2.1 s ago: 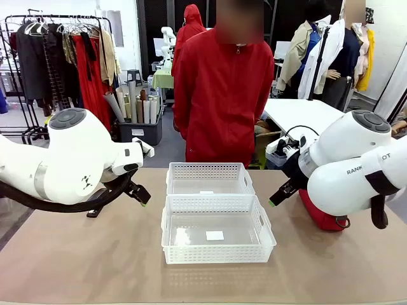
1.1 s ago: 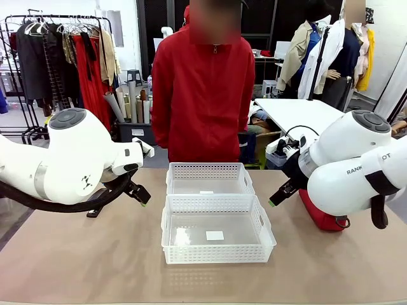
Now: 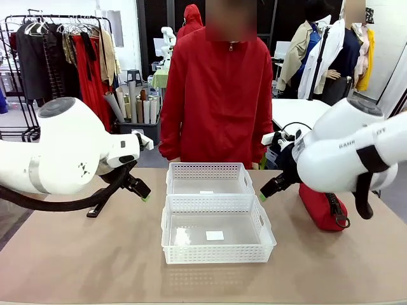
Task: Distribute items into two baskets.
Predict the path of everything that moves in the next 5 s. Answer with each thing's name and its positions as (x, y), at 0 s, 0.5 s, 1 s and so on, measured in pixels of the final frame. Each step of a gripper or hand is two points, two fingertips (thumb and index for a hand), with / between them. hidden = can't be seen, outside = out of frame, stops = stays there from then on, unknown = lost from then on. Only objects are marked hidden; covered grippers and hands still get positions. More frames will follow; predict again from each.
robot's left gripper: (146, 199)/(126, 186) (142, 181)/(125, 169) (144, 181)/(127, 169) (144, 183)/(128, 171) (146, 180)/(133, 172) (164, 120)/(154, 135) (165, 128)/(155, 143) (167, 118)/(159, 142) (155, 90)/(153, 123) (150, 85)/(150, 119) (144, 74)/(147, 109)
robot's right gripper: (283, 188)/(263, 198) (282, 184)/(262, 184) (280, 184)/(260, 186) (281, 184)/(260, 185) (271, 174)/(251, 165) (267, 151)/(253, 133) (269, 145)/(258, 123) (269, 139)/(261, 114) (280, 119)/(277, 89) (290, 110)/(290, 78) (292, 112)/(294, 80)

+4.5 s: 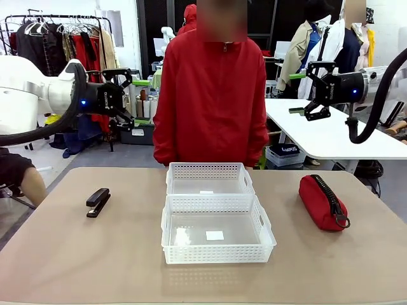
hand on the right: (245, 169)/(250, 173) (247, 168)/(253, 172) (266, 142)/(271, 147) (284, 135)/(304, 143) (286, 139)/(306, 151) (287, 142)/(306, 157) (284, 142)/(302, 156) (283, 142)/(300, 156) stops
robot's left gripper: (150, 85)/(150, 119) (144, 74)/(147, 109) stops
robot's right gripper: (290, 110)/(290, 78) (292, 112)/(294, 80) (293, 105)/(295, 73) (292, 107)/(295, 75) (292, 107)/(295, 75) (292, 107)/(295, 75) (292, 107)/(295, 75) (291, 105)/(287, 73) (311, 118)/(293, 95) (349, 143)/(320, 132) (354, 152)/(324, 143)

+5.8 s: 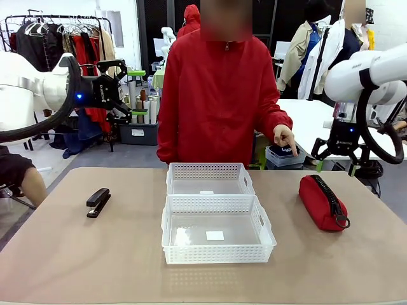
red zippered pencil case: (323, 203) (323, 203) (323, 203) (323, 203) (324, 201) (324, 190) (315, 160) (314, 131) (321, 110) stops
hand on the right: (279, 142)/(296, 156) (277, 143)/(295, 157) (273, 147)/(285, 157) (256, 160)/(261, 165) (246, 167)/(251, 171) (246, 168)/(251, 172) (245, 168)/(250, 172) (245, 168)/(251, 171) (248, 162)/(254, 164) (250, 137)/(256, 139) (240, 136)/(247, 139)
robot's right gripper: (350, 175)/(320, 170) (350, 186)/(322, 185) (340, 190)/(313, 190) (332, 194)/(314, 194) (327, 191)/(321, 191) (326, 182)/(323, 182) (317, 149)/(314, 149) (315, 117)/(312, 117) (325, 96)/(322, 96) stops

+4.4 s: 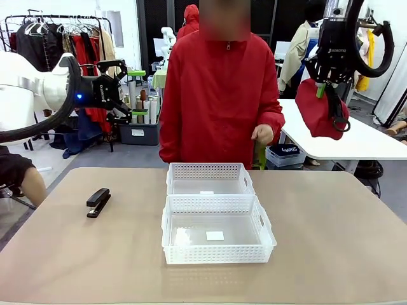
red zippered pencil case: (322, 109) (322, 109) (322, 109) (322, 109) (322, 109) (312, 109) (286, 112) (266, 120) (246, 127) (235, 133) (228, 140)
hand on the left: outside outside outside (188, 163)/(184, 169) (184, 165)/(180, 170) (178, 164)/(174, 170) (177, 164)/(173, 170) (176, 164)/(170, 169) (174, 163)/(168, 169) (182, 132)/(171, 128) (200, 110)/(182, 93)
hand on the right: (252, 138)/(258, 140) (240, 134)/(247, 135) (240, 145)/(246, 156) (239, 156)/(246, 177) (238, 160)/(246, 182) (237, 162)/(246, 183) (235, 162)/(245, 186) (235, 159)/(244, 181) (235, 157)/(243, 176) (244, 155)/(246, 162) (259, 160)/(263, 166)
robot's right gripper: (325, 97)/(322, 97) (325, 97)/(322, 97) (325, 97)/(322, 97) (325, 97)/(322, 97) (325, 97)/(322, 97) (316, 96)/(313, 96) (290, 101)/(288, 101) (266, 110)/(265, 111) (248, 117)/(248, 118) (236, 123)/(236, 125) (229, 130)/(230, 132)

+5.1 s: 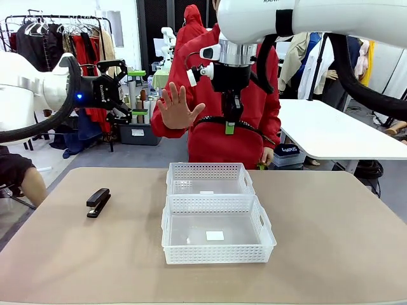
red zippered pencil case: (226, 141) (226, 141) (226, 141) (226, 141) (226, 141) (226, 141) (226, 141) (226, 142) (228, 151) (225, 168) (222, 186)
hand on the left: (204, 105)/(184, 86) (205, 107)/(184, 90) (202, 108)/(182, 94) (191, 110)/(172, 96) (190, 138)/(180, 140) (198, 166)/(195, 185) (203, 168)/(198, 187) (199, 166)/(195, 184) (199, 166)/(196, 185) (198, 166)/(194, 185) (197, 165)/(193, 184)
hand on the right: (263, 161)/(266, 166) (263, 165)/(266, 169) (259, 166)/(262, 170) (257, 166)/(261, 170) (256, 166)/(260, 170) (258, 166)/(261, 170) (261, 168)/(265, 171) (258, 167)/(262, 170) outside outside (253, 167)/(257, 171)
robot's right gripper: (229, 130)/(230, 132) (229, 131)/(230, 133) (229, 131)/(230, 133) (229, 131)/(230, 133) (229, 131)/(230, 133) (229, 131)/(230, 133) (229, 131)/(230, 133) (229, 131)/(230, 133) (230, 141)/(231, 142) (225, 162)/(225, 164) (223, 176)/(223, 178)

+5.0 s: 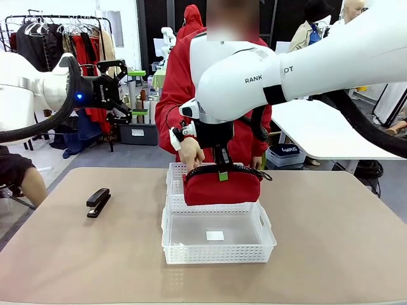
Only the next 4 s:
red zippered pencil case: (222, 186) (220, 190) (219, 202) (221, 214) (221, 221) (220, 225) stops
hand on the left: (197, 165)/(193, 184) (197, 167)/(192, 185) (196, 168)/(191, 186) (195, 169)/(190, 187) (195, 169)/(191, 187) (195, 166)/(190, 182) (194, 160)/(189, 171) outside outside
robot's right gripper: (223, 176)/(223, 178) (222, 177)/(223, 179) (216, 193)/(216, 195) (221, 206)/(221, 209) (222, 208)/(223, 213) (219, 202)/(222, 218) (215, 198)/(217, 220) (215, 191)/(215, 213) (214, 194)/(215, 215)

